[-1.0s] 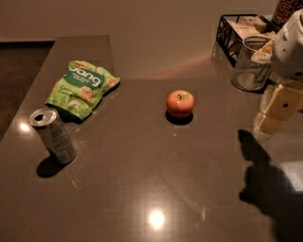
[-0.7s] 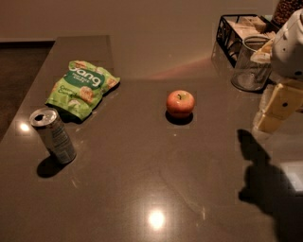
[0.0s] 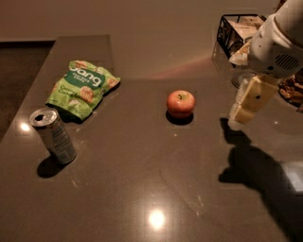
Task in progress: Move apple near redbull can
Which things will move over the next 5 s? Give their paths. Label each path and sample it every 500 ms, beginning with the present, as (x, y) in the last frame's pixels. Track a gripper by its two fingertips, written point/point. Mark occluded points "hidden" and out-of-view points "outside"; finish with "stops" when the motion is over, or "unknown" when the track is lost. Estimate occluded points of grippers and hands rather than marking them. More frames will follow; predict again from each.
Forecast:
red apple: (180, 104) (180, 104) (180, 104) (180, 104) (180, 104) (180, 104) (177, 102) (169, 99) (151, 98) (132, 105) (120, 112)
robot gripper: (233, 126)/(231, 60) (208, 122)/(208, 63) (193, 121)/(194, 66) (182, 122)/(185, 71) (177, 125)/(178, 77) (174, 123)/(174, 89) (171, 118)/(171, 91) (163, 116)/(163, 88) (147, 116)/(145, 86) (127, 124)/(126, 91) (116, 131)/(115, 97)

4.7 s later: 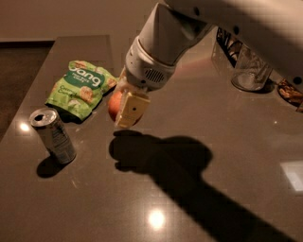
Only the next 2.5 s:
red apple: (125, 108) (118, 113) (111, 119) (105, 126) (98, 141) (98, 142)
robot gripper: (121, 127)/(119, 93) (114, 133)/(113, 99) (107, 139)/(106, 104) (101, 146)/(100, 111) (94, 161)/(93, 125) (94, 162)/(93, 126)

